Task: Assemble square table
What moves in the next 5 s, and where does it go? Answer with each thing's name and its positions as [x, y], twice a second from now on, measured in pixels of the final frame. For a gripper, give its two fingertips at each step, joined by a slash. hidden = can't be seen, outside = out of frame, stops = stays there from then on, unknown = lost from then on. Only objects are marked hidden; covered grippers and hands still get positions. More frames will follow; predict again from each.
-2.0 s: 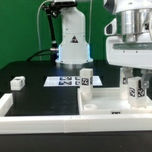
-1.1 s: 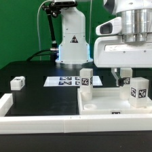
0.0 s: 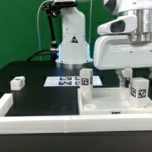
gripper: [125, 87]/[150, 86] [132, 87]/[144, 86] [131, 87]/[144, 87] [133, 86]/[144, 87] [135, 86]/[144, 88] [128, 85]/[151, 88] [124, 86]/outside [125, 87]/outside [127, 87]/outside [134, 86]/[145, 85] [133, 86]/[146, 85]

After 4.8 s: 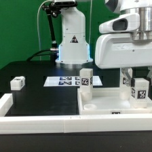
white table leg: [139, 94] [138, 94] [137, 93] [138, 93] [137, 93] [137, 93] [137, 93] [137, 93] [138, 93] [137, 93] [133, 93]
white square tabletop: [114, 104] [114, 104] [114, 104] [114, 104] [114, 104] [114, 104] [114, 104] [114, 104] [113, 104] [112, 103] [109, 103]
gripper: [134, 86]/[145, 85] [132, 86]/[146, 86] [132, 85]/[144, 86] [134, 84]/[144, 86] [128, 84]/[151, 88] [125, 85]/outside [127, 86]/outside [128, 87]/[151, 85] [134, 86]/[144, 85] [133, 86]/[145, 86] [130, 86]/[143, 86]

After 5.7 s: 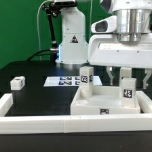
gripper: [118, 85]/[140, 87] [117, 70]/[146, 70] [84, 67]/[111, 67] [77, 71]/[105, 72] [61, 72]/[86, 74] [25, 71]/[49, 73] [8, 70]/[31, 72] [2, 73]/[24, 76] [2, 73]/[23, 76] stops

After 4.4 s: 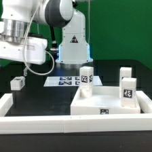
white table leg: [18, 83] [18, 83] [18, 83] [18, 83] [18, 83] [18, 83] [18, 83] [18, 83] [18, 83] [25, 76] [33, 66]
gripper: [1, 72]/[21, 75] [3, 72]/[22, 75] [6, 76]/[25, 78] [9, 80]/[28, 80] [6, 78]/[25, 78] [7, 80]/[26, 80] [9, 80]/[27, 80] [11, 82]/[23, 82] [13, 83]/[21, 83] [18, 78]/[26, 78] [29, 66]/[37, 66]

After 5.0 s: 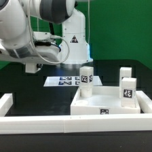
white table leg: [33, 66] [33, 68] [41, 64] [41, 64] [49, 64] [56, 65] [60, 66] [67, 66] [65, 66] [73, 64] [72, 67]
gripper: [29, 66]/[37, 66] [28, 68]/[37, 69] [37, 63]/[47, 64] [36, 63]/[46, 63] [39, 60]/[50, 61] [51, 63]/[62, 63] [51, 63]/[62, 63] [65, 63]/[77, 63] [59, 63]/[71, 64] [67, 61]/[79, 62] [65, 63]/[78, 64]

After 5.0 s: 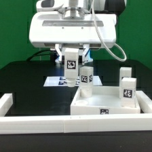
white table leg: [72, 67] [75, 72] [79, 78] [81, 82] [81, 85] [81, 88] [82, 90] stops
gripper: [65, 63]/[78, 64] [65, 65]/[78, 65] [72, 73]/[84, 73] [74, 78]/[87, 78] [75, 80]/[87, 80] [75, 86]/[87, 86] [76, 88]/[88, 89] [72, 89]/[92, 89] [69, 89]/[95, 89] [70, 79]/[97, 78] [71, 83]/[98, 80]

